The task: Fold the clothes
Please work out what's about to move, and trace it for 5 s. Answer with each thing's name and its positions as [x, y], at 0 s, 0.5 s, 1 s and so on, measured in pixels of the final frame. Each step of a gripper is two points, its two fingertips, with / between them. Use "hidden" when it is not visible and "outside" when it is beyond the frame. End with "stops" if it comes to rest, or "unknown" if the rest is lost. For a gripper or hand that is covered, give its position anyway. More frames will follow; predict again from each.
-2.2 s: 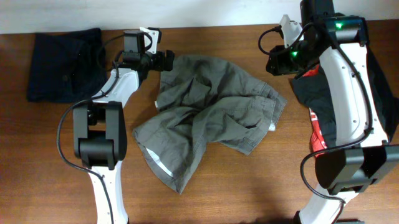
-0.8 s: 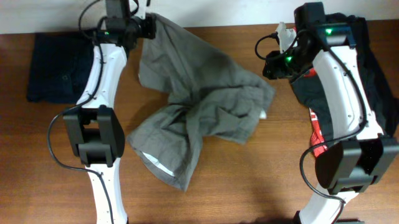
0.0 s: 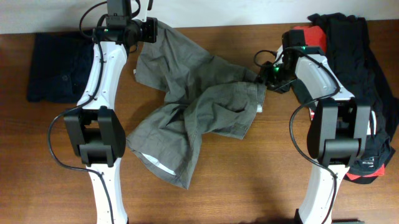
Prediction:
grey shorts: [192, 105] [197, 97] [206, 87] [214, 74] [221, 60] [212, 49] [200, 59] [201, 87] [204, 98] [209, 102] [214, 107]
robot's left gripper: [155, 25]/[155, 25] [156, 27]/[156, 27] [150, 25]/[150, 25] [132, 3]/[132, 3] outside outside [7, 29]/[7, 29] [71, 15]/[71, 15] [121, 33]/[121, 33] [131, 48]/[131, 48] [125, 51]/[125, 51]
robot's right gripper: [255, 81]/[267, 87] [257, 72]/[257, 73] [269, 34]/[269, 34] [286, 13]/[287, 13] [291, 8]/[292, 8] outside [363, 66]/[364, 66] [321, 53]/[322, 53] [278, 46]/[278, 46] [270, 57]/[270, 57] [281, 63]/[282, 63]

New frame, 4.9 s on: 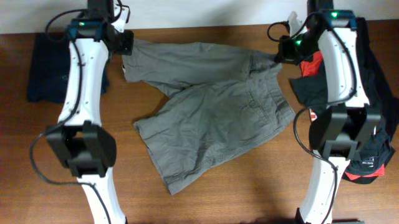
grey shorts: [212, 105] [218, 114] [223, 121] [226, 127] [229, 132] [233, 138] [237, 143] [241, 150] [239, 152] [235, 152] [232, 152]
robot's left gripper: [123, 46]/[123, 46] [139, 85]/[139, 85] [154, 92]/[154, 92] [144, 94]/[144, 94] [162, 125]/[162, 125] [168, 168]/[168, 168] [173, 169]/[173, 169] [170, 202]/[181, 205] [170, 190]/[198, 196] [173, 129]/[201, 135] [157, 113]/[185, 115]
robot's right gripper: [277, 61]/[278, 61] [295, 66]/[295, 66] [297, 76]/[297, 76] [314, 91]/[314, 91] [311, 113]/[312, 113] [316, 132]/[317, 132] [317, 131]/[318, 131] [319, 153]/[319, 153] [318, 140]/[329, 146] [298, 119]/[314, 125] [277, 150]/[290, 155]

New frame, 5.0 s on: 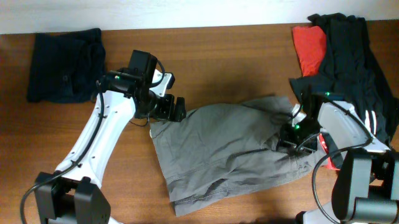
grey shorts: [232, 152] [232, 152] [229, 147] [222, 133] [226, 134] [229, 133] [227, 129] [226, 128] [226, 128] [223, 123] [205, 108]
robot's left gripper: [157, 113]/[185, 115] [155, 109]/[183, 112] [152, 108]/[181, 111] [152, 136]/[180, 133] [150, 141]/[178, 137] [157, 155]/[184, 152] [152, 133]/[178, 134] [142, 115]/[169, 114] [154, 131]/[166, 130] [163, 122]/[164, 121] [137, 90]/[142, 89]
robot's right gripper: [277, 150]/[290, 155] [273, 153]/[287, 159] [272, 151]/[287, 158] [263, 112]/[278, 117] [260, 114]/[281, 121] [265, 82]/[290, 86] stops

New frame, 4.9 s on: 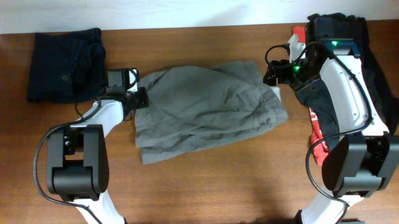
grey shorts: [206, 108] [204, 106] [204, 106] [204, 106] [204, 106] [202, 107] [221, 110] [220, 108] [199, 108] [183, 109] [180, 110]
robot's left gripper: [141, 96]/[141, 95] [127, 92]/[153, 90] [134, 104]/[159, 102] [135, 121]/[160, 119] [135, 131]/[160, 129] [135, 131]/[159, 129] [140, 130]/[162, 129] [150, 127]/[172, 128] [150, 127]/[172, 128] [151, 127]/[172, 128] [142, 136]/[167, 132]
robot's right gripper: [264, 81]/[288, 84] [262, 80]/[287, 83] [262, 88]/[285, 92] [264, 88]/[282, 97] [259, 86]/[273, 95] [255, 95]/[255, 95] [279, 98]/[279, 98] [260, 85]/[260, 85] [211, 88]/[211, 88] [173, 89]/[174, 89] [170, 91]/[170, 91]

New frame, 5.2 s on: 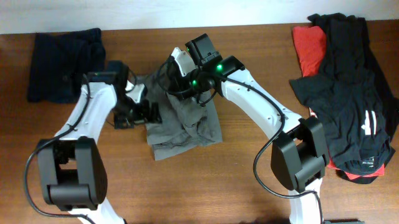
grey shorts: [178, 111] [178, 111] [167, 112] [166, 111] [166, 111] [166, 111] [166, 111] [170, 110] [181, 105] [185, 100] [172, 89]
robot's left gripper: [134, 125]/[160, 120] [72, 88]/[101, 76] [65, 84]/[93, 71] [64, 84]/[92, 71] [110, 105]/[135, 99] [120, 126]/[142, 119] [123, 125]/[144, 117] [141, 115]/[161, 109] [157, 106]/[161, 105] [165, 101]/[166, 101] [149, 81]/[150, 80]
robot's right gripper: [170, 91]/[170, 91] [170, 91]/[171, 90] [138, 109]/[153, 98] [140, 106]/[158, 91] [198, 78]/[223, 71] [206, 77]/[231, 70] stops

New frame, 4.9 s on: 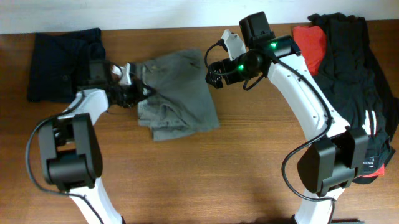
grey shorts: [177, 95] [152, 64] [121, 42] [78, 48] [65, 52] [66, 60] [65, 70] [65, 70] [65, 70] [67, 71] [69, 72]
robot's left gripper: [153, 89]/[153, 89] [137, 49]/[138, 49] [104, 30]/[105, 30] [52, 38]/[53, 37] [37, 32]/[38, 31] [57, 80]/[57, 79] [56, 105]/[64, 88] [30, 75]/[54, 67] [18, 46]/[49, 45] [48, 67]/[77, 67] [34, 60]/[65, 56]

